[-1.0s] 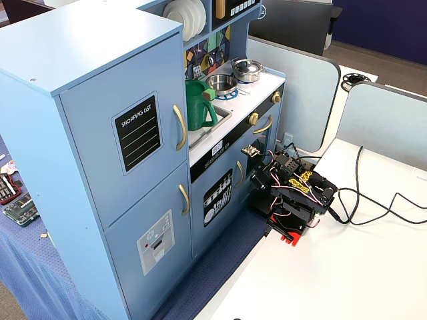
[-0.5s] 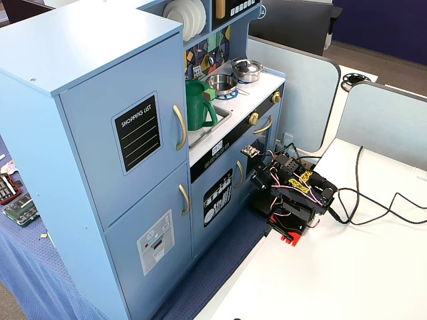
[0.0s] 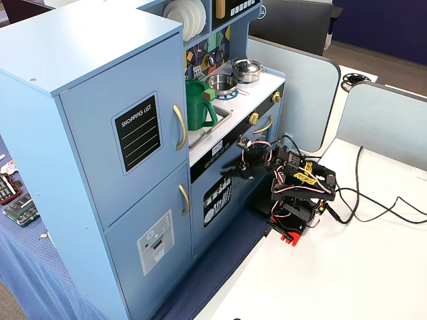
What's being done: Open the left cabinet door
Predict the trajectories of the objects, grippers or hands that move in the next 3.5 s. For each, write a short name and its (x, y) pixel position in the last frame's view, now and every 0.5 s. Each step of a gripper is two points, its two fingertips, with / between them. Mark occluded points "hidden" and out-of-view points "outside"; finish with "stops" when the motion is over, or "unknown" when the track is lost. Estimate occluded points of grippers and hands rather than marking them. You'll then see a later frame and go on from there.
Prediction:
blue cabinet door with shopping list: (135, 129) (135, 129) (136, 129) (141, 133) (150, 139) (150, 139) (156, 148) (159, 157)
gripper: (222, 167)/(222, 167) (201, 139)/(200, 147) (182, 131)/(182, 139) (183, 149)/(185, 157) (220, 154)/(224, 161) (210, 138)/(210, 139) (197, 161)/(197, 161) (208, 176)/(208, 176)

